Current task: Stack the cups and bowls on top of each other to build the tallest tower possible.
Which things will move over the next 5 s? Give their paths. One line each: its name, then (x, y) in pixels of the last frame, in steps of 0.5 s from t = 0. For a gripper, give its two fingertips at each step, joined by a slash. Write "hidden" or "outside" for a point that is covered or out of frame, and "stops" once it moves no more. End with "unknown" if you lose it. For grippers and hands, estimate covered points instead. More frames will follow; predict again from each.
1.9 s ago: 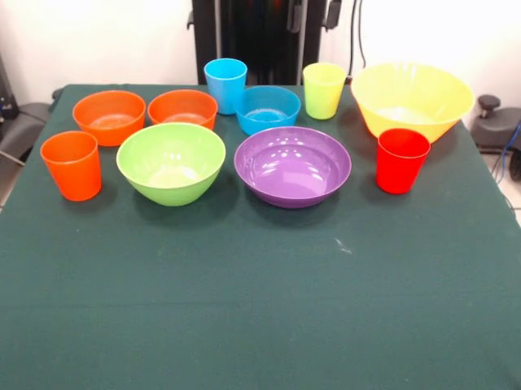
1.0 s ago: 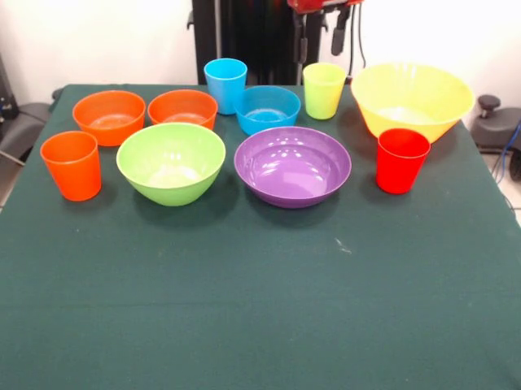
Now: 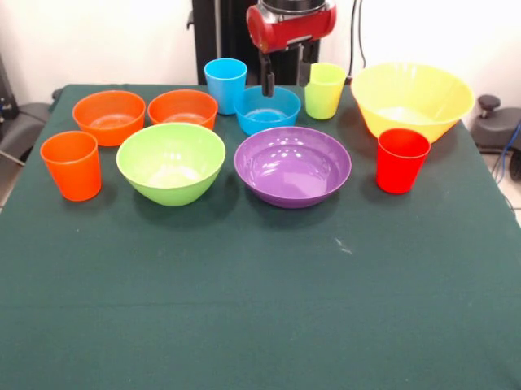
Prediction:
gripper: (304, 84)/(278, 92) (307, 88)/(282, 97) (308, 92)/(283, 102) (299, 95)/(273, 105) (295, 103)/(268, 114) (289, 107)/(263, 120) (283, 113)/(257, 126) (280, 119)/(254, 132) (278, 123)/(252, 136) (273, 138)/(247, 152) (282, 158)/(257, 172)

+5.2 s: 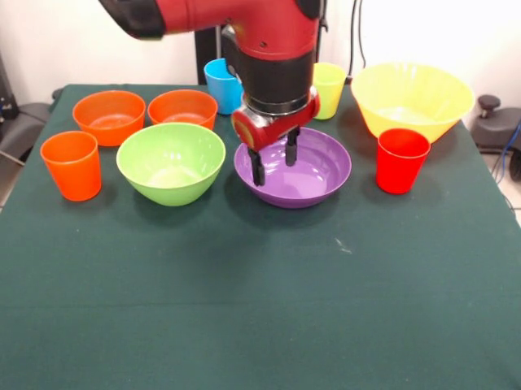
gripper: (289, 164)/(266, 178) (295, 171)/(274, 186) (286, 176)/(267, 191) (293, 179)/(275, 195) (297, 184)/(282, 201) (297, 185)/(282, 202) (301, 184)/(286, 202) (300, 183)/(285, 200) (288, 170)/(270, 187) (280, 145)/(260, 161) (297, 107)/(279, 122)

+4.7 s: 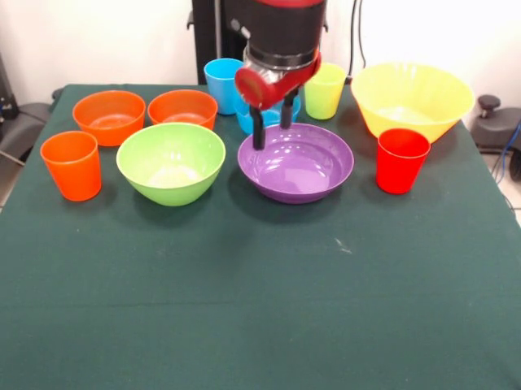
gripper: (287, 127)/(268, 143) (303, 96)/(287, 112) (323, 85)/(308, 101) (339, 88)/(326, 104) (356, 88)/(343, 103) (356, 86)/(344, 101) (343, 87)/(329, 103) (317, 84)/(302, 99) (279, 86)/(261, 100) (259, 98)/(243, 112) (251, 97)/(236, 111)

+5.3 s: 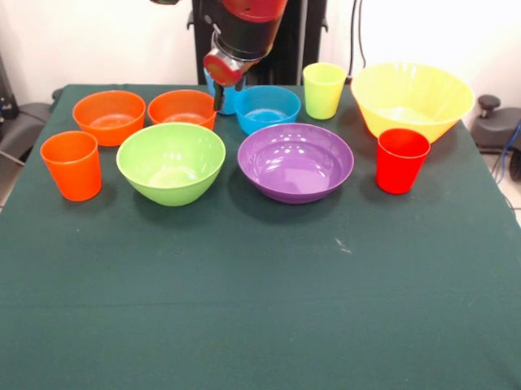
blue plastic bowl: (267, 110) (267, 110) (267, 110) (267, 110) (272, 108) (276, 107) (278, 107) (281, 106) (281, 106) (285, 103) (293, 98)
lime green cup: (324, 91) (324, 91) (324, 91) (324, 91) (324, 91) (324, 91) (325, 89) (327, 86) (328, 85) (328, 82) (324, 77)
gripper: (239, 90)/(224, 105) (243, 93)/(229, 108) (245, 94)/(231, 110) (253, 95)/(239, 111) (260, 94)/(247, 110) (267, 100)/(253, 116) (274, 107)/(261, 123) (282, 109)/(270, 126) (284, 109)/(272, 126) (280, 116)/(278, 119) (280, 117)/(280, 117)

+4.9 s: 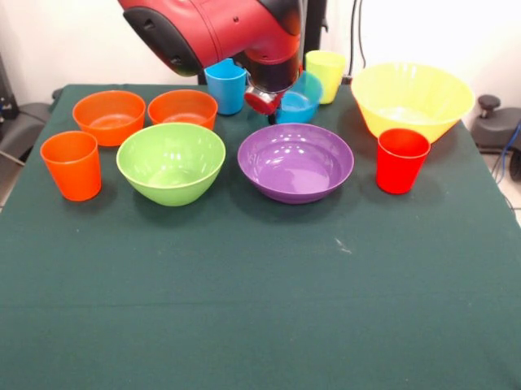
blue plastic bowl: (292, 98) (292, 99) (285, 96) (272, 88) (270, 74) (290, 60) (310, 62) (331, 80) (345, 107) (350, 134) (351, 164)
gripper: (280, 117)/(280, 117) (280, 117)/(280, 117) (270, 116)/(270, 116) (252, 104)/(252, 104) (251, 86)/(251, 86) (273, 70)/(273, 70) (292, 70)/(292, 70) (309, 94)/(309, 94) (325, 123)/(325, 123) (323, 152)/(323, 152) (321, 185)/(321, 185)

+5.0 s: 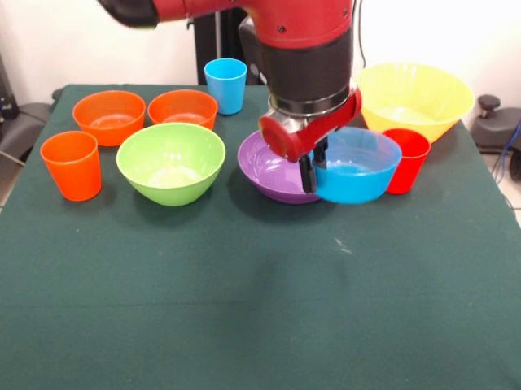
blue plastic bowl: (351, 164) (331, 184) (301, 205) (281, 216) (278, 222) (270, 242) (267, 253) stops
gripper: (320, 188)/(320, 188) (300, 207)/(300, 207) (267, 229)/(267, 229) (249, 239)/(249, 239) (250, 241)/(250, 241) (253, 233)/(229, 252) (240, 233)/(214, 251) (239, 233)/(214, 251) (247, 237)/(224, 256) (242, 231)/(223, 251) (236, 230)/(219, 251)

